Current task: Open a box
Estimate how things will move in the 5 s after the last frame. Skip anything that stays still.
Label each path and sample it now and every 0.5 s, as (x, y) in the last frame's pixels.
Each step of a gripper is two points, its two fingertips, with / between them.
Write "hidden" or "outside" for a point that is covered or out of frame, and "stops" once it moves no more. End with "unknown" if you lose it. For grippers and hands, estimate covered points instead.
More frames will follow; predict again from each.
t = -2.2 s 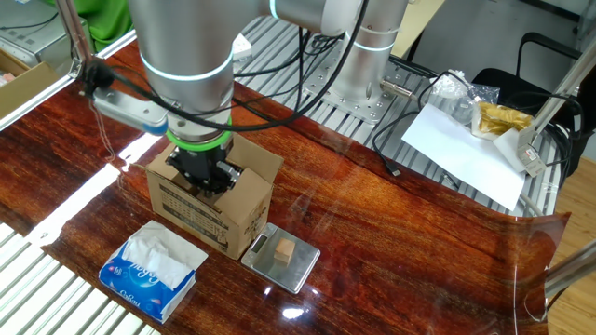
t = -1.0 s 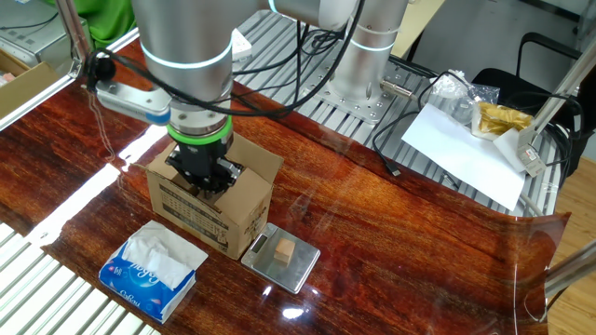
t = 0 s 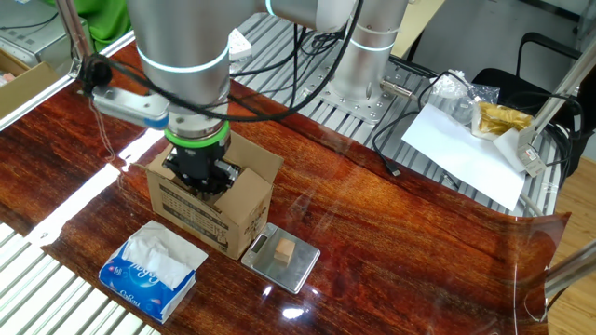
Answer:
gripper: (207, 198)/(207, 198) (205, 187)/(205, 187) (209, 186)/(209, 186) (213, 189)/(213, 189) (214, 189)/(214, 189) (216, 190)/(216, 190) (218, 191)/(218, 191) (221, 190)/(221, 190) (223, 188)/(223, 188) (227, 189)/(227, 189) (229, 188)/(229, 188)

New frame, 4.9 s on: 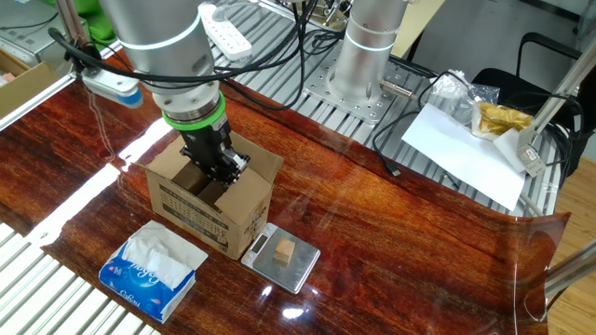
gripper: (229, 188)/(229, 188) (229, 187)/(229, 187) (228, 187)/(228, 187) (232, 189)/(232, 189) (238, 190)/(238, 190) (240, 191)/(240, 191) (243, 190)/(243, 190) (247, 190)/(247, 190) (249, 188)/(249, 188) (256, 187)/(256, 187) (264, 187)/(264, 187)

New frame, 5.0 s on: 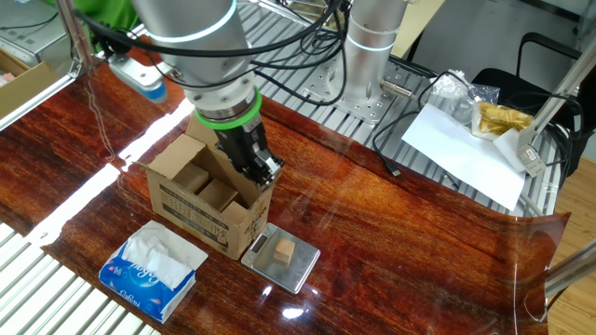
gripper: (264, 188)/(264, 188) (272, 190)/(272, 190) (275, 201)/(275, 201) (276, 209)/(276, 209) (276, 216)/(276, 216) (276, 220)/(276, 220) (275, 215)/(275, 215) (271, 209)/(271, 209) (261, 204)/(261, 204) (250, 198)/(250, 198) (237, 193)/(237, 193)

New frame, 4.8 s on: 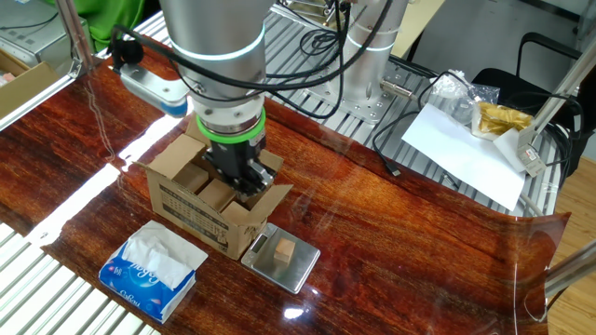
gripper: (246, 197)/(246, 197) (233, 192)/(233, 192) (228, 191)/(228, 191) (223, 193)/(223, 193) (220, 196)/(220, 196) (219, 196)/(219, 196) (218, 198)/(218, 198) (215, 197)/(215, 197) (210, 196)/(210, 196) (202, 195)/(202, 195) (194, 194)/(194, 194)

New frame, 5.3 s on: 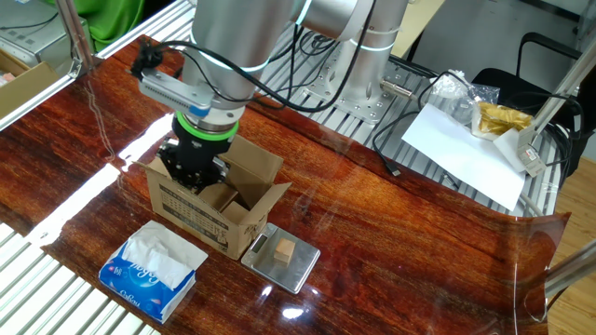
gripper: (186, 191)/(186, 191) (179, 187)/(179, 187) (173, 184)/(173, 184) (173, 181)/(173, 181) (172, 174)/(172, 174) (172, 170)/(172, 170) (172, 164)/(172, 164) (172, 160)/(172, 160) (173, 161)/(173, 161) (181, 169)/(181, 169) (197, 180)/(197, 180)

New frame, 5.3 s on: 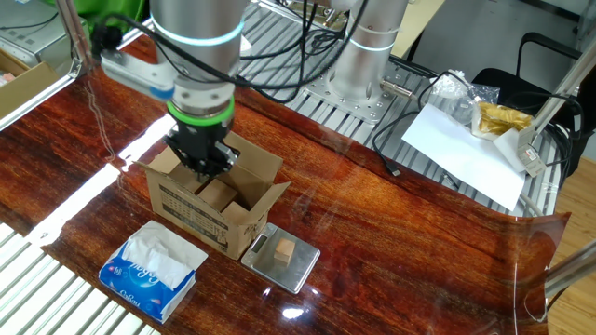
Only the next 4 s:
gripper: (203, 180)/(203, 180) (206, 182)/(206, 182) (205, 187)/(205, 187) (202, 191)/(202, 191) (195, 190)/(195, 190) (182, 185)/(182, 185) (172, 180)/(172, 180) stops

